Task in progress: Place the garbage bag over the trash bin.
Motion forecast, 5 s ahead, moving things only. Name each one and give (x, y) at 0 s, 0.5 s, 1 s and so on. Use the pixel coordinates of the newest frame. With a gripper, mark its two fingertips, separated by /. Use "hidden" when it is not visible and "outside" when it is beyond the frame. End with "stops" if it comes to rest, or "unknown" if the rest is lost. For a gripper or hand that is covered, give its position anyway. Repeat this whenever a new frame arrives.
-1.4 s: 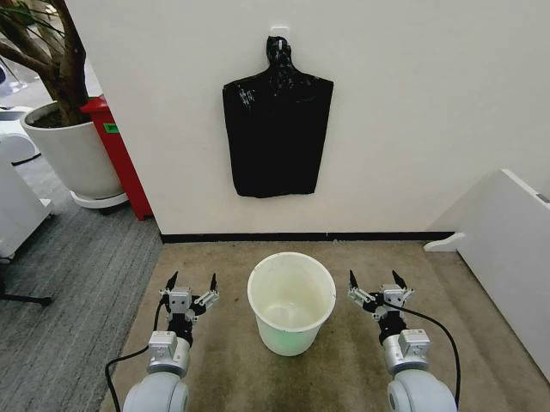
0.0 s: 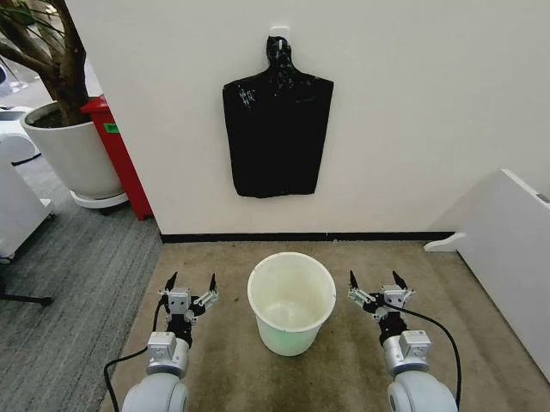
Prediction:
robot's left gripper: (176, 274)/(212, 275) (143, 279)/(185, 277) (114, 287)/(162, 282) (116, 291)/(163, 287) (122, 286)/(168, 281) (119, 279)/(168, 280) (120, 279)/(168, 280) (120, 281)/(167, 280) (117, 288)/(164, 287) (116, 272)/(163, 272) (116, 275)/(162, 275)
robot's right gripper: (389, 270)/(354, 272) (403, 274)/(362, 273) (422, 274)/(375, 271) (418, 275)/(372, 273) (416, 277)/(370, 275) (415, 277)/(370, 275) (411, 272)/(366, 271) (394, 249)/(362, 242) (330, 192)/(314, 174) (291, 153)/(278, 128) (289, 123)/(285, 91)

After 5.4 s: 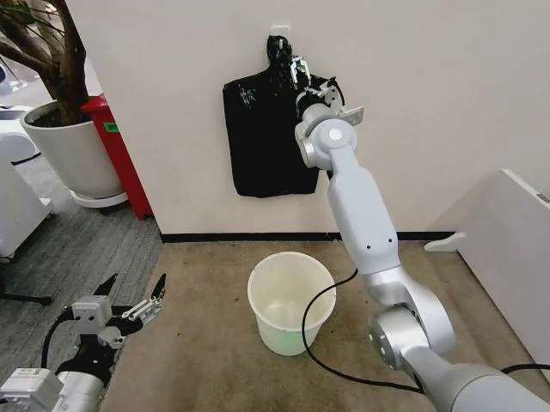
robot's right gripper: (296, 92)/(292, 56) (295, 87)/(291, 56) (288, 88)/(283, 57) (283, 77)/(279, 56) (283, 73)/(281, 61) (280, 64)/(280, 64) (256, 74)/(256, 74) (279, 85)/(274, 69) (288, 94)/(280, 64) (288, 86)/(279, 54) (286, 89)/(277, 58)

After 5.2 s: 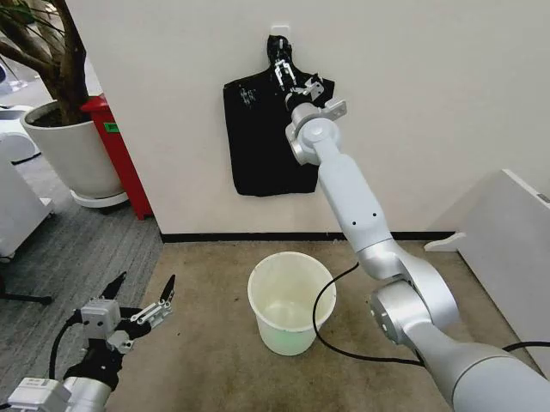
robot's left gripper: (123, 275)/(170, 277) (125, 276)/(171, 279) (124, 278)/(171, 281) (124, 279)/(170, 281) (124, 276)/(171, 279) (123, 276)/(170, 279) (122, 277)/(169, 279) (122, 277)/(169, 279) (121, 275)/(169, 277) (123, 275)/(170, 277) (126, 262)/(171, 264)
robot's right gripper: (287, 86)/(277, 56) (287, 72)/(280, 50) (281, 65)/(280, 62) (281, 77)/(281, 76) (267, 110)/(267, 110) (259, 161)/(259, 161) (268, 196)/(268, 196) (269, 189)/(269, 189) (273, 199)/(273, 199) (275, 216)/(275, 216) (274, 184)/(274, 184)

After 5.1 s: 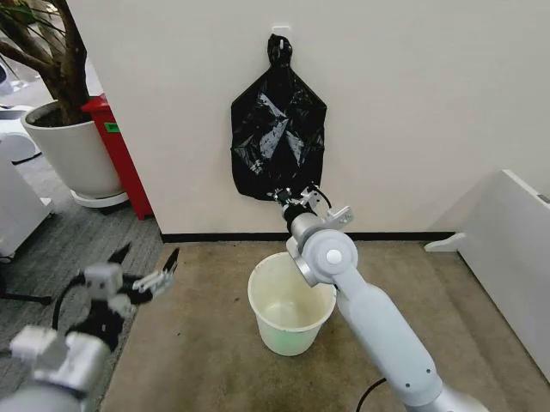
black garbage bag: (278, 131) (277, 131) (277, 131) (278, 130) (278, 130) (278, 130) (273, 129) (266, 128) (256, 130) (260, 133) (261, 133)
robot's left gripper: (132, 242)/(176, 247) (151, 181)/(190, 189) (211, 138)/(246, 147) (243, 125)/(276, 135) (251, 122)/(283, 132) (267, 124)/(283, 130) (276, 128)/(276, 128) (245, 103)/(245, 103) (224, 95)/(224, 95) (224, 96)/(225, 96) (225, 106)/(225, 106)
robot's right gripper: (275, 187)/(274, 187) (278, 192)/(278, 192) (276, 192)/(276, 192) (270, 190)/(270, 190) (272, 193)/(272, 193) (276, 190)/(276, 190) (282, 190)/(282, 189) (290, 192)/(289, 190) (311, 168)/(291, 163) (282, 110)/(247, 97) (260, 117)/(228, 104)

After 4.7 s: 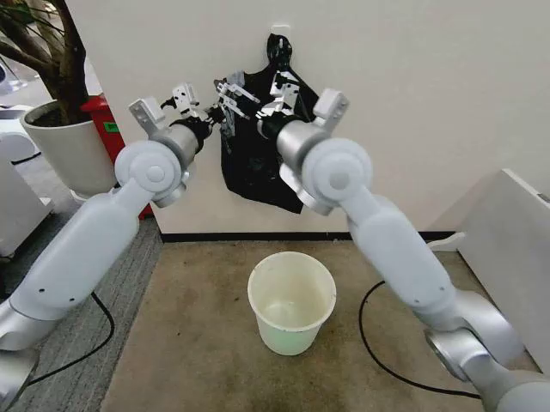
robot's left gripper: (225, 99)/(226, 99) (226, 106)/(226, 106) (229, 102)/(229, 102) (229, 100)/(229, 100) (230, 98)/(230, 98) (230, 97)/(230, 97) (214, 100)/(214, 100) (215, 105)/(215, 104) (216, 99)/(216, 99) (219, 97)/(219, 97) (221, 95)/(221, 95)
robot's right gripper: (254, 104)/(221, 82) (263, 117)/(230, 107) (270, 123)/(238, 114) (279, 123)/(248, 120) (289, 131)/(263, 132) (293, 125)/(281, 126) (300, 115)/(300, 115) (285, 113)/(285, 113) (285, 124)/(268, 123) (291, 133)/(264, 135) (302, 137)/(288, 139)

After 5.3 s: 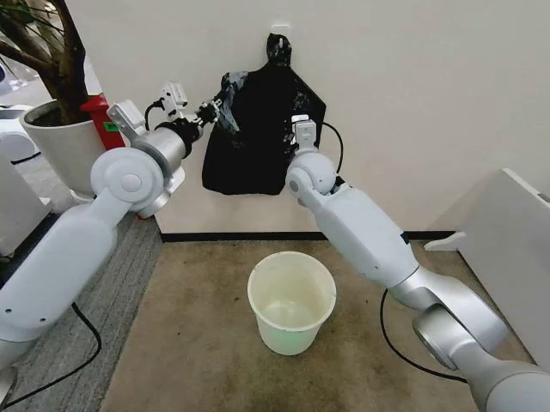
black garbage bag: (258, 125) (269, 127) (276, 139) (286, 176) (298, 181) (295, 237) (290, 240) (285, 242) (278, 246) (277, 262) (281, 271)
robot's left gripper: (222, 97)/(222, 97) (220, 111)/(220, 111) (213, 156)/(213, 156) (227, 143)/(227, 143) (237, 123)/(237, 123) (237, 197)/(238, 197) (234, 245)/(235, 245) (230, 214)/(230, 214) (206, 211)/(206, 211) (200, 222)/(201, 222) (208, 239)/(208, 239)
robot's right gripper: (300, 130)/(295, 130) (309, 111)/(308, 111) (314, 151)/(314, 151) (335, 126)/(335, 126) (352, 117)/(352, 117) (330, 201)/(330, 201) (320, 234)/(320, 234) (311, 200)/(311, 200) (314, 205)/(314, 205) (336, 231)/(336, 231) (330, 240)/(329, 240)

